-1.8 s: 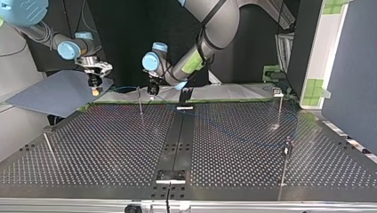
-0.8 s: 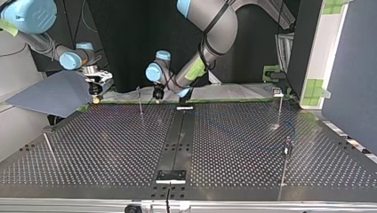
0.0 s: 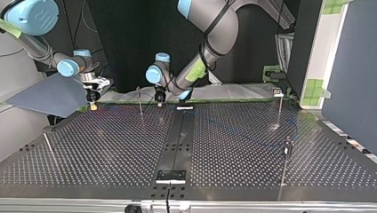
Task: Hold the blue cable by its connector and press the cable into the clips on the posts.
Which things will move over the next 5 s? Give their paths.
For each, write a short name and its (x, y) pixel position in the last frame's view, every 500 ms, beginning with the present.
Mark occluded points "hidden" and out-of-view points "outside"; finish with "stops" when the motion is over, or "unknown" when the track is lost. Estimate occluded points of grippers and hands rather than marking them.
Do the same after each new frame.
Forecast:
blue cable: (207, 119) (208, 118) (209, 117) (211, 117) stops
robot's left gripper: (161, 105) (155, 104) (156, 100) (153, 96) (158, 91) (143, 84) (141, 83) (142, 84) (145, 84) (143, 80) (139, 80)
robot's right gripper: (97, 106) (98, 105) (99, 104) (101, 103) stops

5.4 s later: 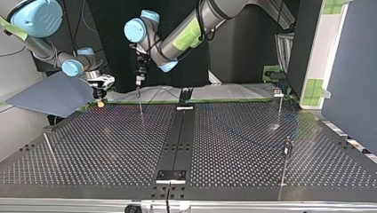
robot's left gripper: (141, 81) (148, 79) (154, 74) (160, 69) (167, 65) (178, 57) (189, 47) (195, 39) (204, 30) stops

